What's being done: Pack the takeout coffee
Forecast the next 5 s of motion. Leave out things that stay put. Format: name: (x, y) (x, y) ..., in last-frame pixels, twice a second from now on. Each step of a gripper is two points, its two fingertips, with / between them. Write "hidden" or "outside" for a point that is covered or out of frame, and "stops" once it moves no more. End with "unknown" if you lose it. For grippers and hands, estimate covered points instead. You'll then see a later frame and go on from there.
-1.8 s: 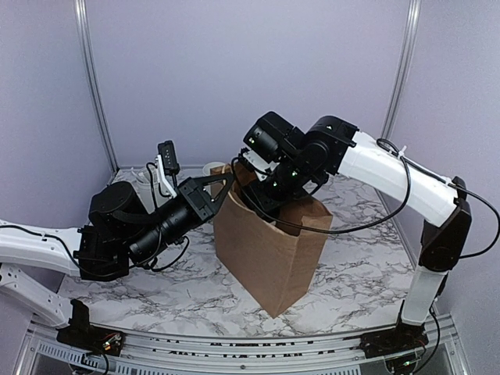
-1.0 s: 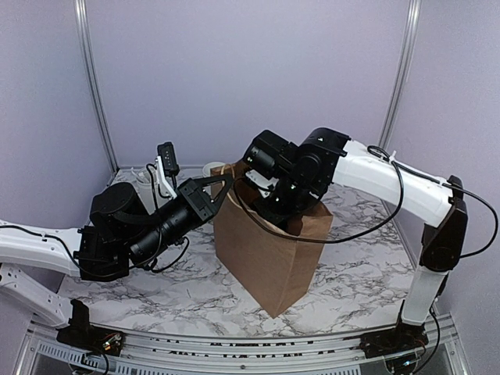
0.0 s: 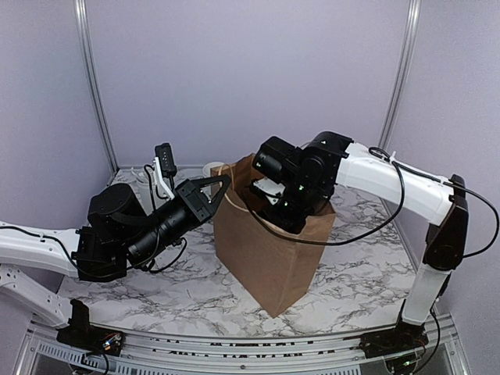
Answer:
robot's right gripper: (264, 239)/(285, 226) (268, 252)/(288, 238) (269, 257)/(288, 243) (268, 259)/(287, 246) (266, 259)/(286, 246) (262, 254)/(282, 240) (265, 254)/(284, 239) (268, 263)/(287, 249) (267, 260)/(286, 246) (264, 254)/(286, 238) (263, 249)/(287, 232)

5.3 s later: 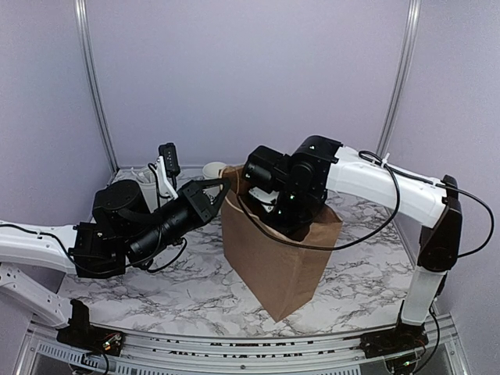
robot's left gripper: (228, 183)/(230, 182) (227, 184)/(232, 181) (224, 184)/(234, 179) (208, 177)/(227, 167) (167, 171)/(188, 158) (118, 148)/(146, 129) (113, 159)/(139, 144) (120, 173)/(133, 163) (127, 175)/(134, 169) (132, 178)/(138, 172) (136, 179)/(139, 176)
robot's right gripper: (263, 246)/(287, 229) (258, 228)/(285, 212) (256, 204)/(285, 190) (244, 168)/(276, 158) (264, 111)/(299, 110) (324, 109)/(352, 117) (337, 131)/(362, 138) (338, 141)/(363, 147) (346, 140)/(371, 147) stops

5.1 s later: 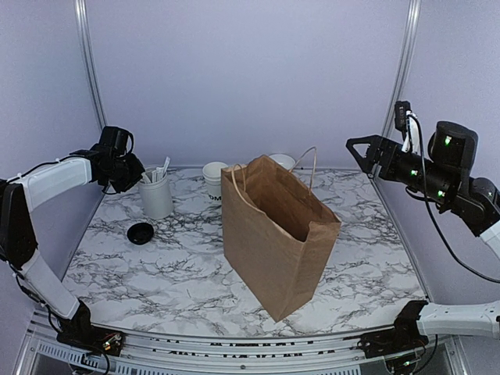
white wrapped straw: (151, 186) (150, 186) (148, 184) (145, 182) (141, 181) (133, 174) (128, 159) (137, 126) (169, 114) (204, 135) (227, 162)
robot's left gripper: (136, 179)/(139, 176) (137, 177)/(138, 177) (131, 172)/(131, 172) (125, 170)/(125, 170) (122, 168)/(122, 168) (113, 160)/(113, 160) (102, 154)/(102, 154) (105, 125)/(105, 124) (140, 103)/(140, 103) (179, 120)/(179, 120) (205, 137)/(206, 137)
robot's right gripper: (349, 142)/(373, 150) (347, 143)/(372, 150) (344, 144)/(370, 151) (341, 145)/(367, 152) (339, 146)/(366, 153) (336, 148)/(363, 154) (330, 145)/(357, 150) (334, 141)/(362, 147) (339, 140)/(367, 146) (344, 140)/(372, 146) (343, 142)/(372, 148)

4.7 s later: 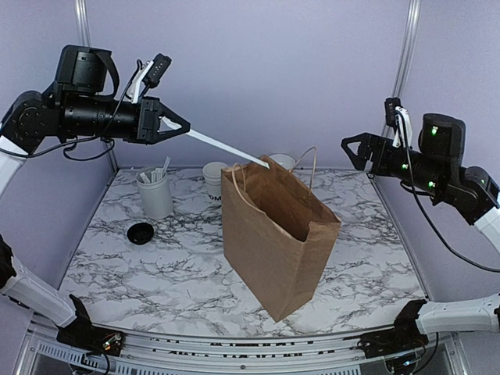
white wrapped straw: (214, 142) (233, 172) (252, 202) (259, 214) stops
robot's left gripper: (188, 127)/(188, 127) (207, 136)/(213, 137) (195, 131)/(226, 132) (156, 139)/(190, 137) (125, 185)/(156, 178) (112, 215)/(140, 209) (100, 221)/(128, 214) (81, 218)/(108, 209) (87, 217)/(114, 210) (93, 210)/(119, 206) (93, 209)/(120, 206)
robot's right gripper: (344, 142)/(372, 147) (343, 142)/(372, 148) (340, 143)/(369, 148) (342, 158)/(373, 161) (375, 203)/(402, 211) (384, 217)/(409, 225) (369, 211)/(395, 213) (367, 206)/(394, 207) stops

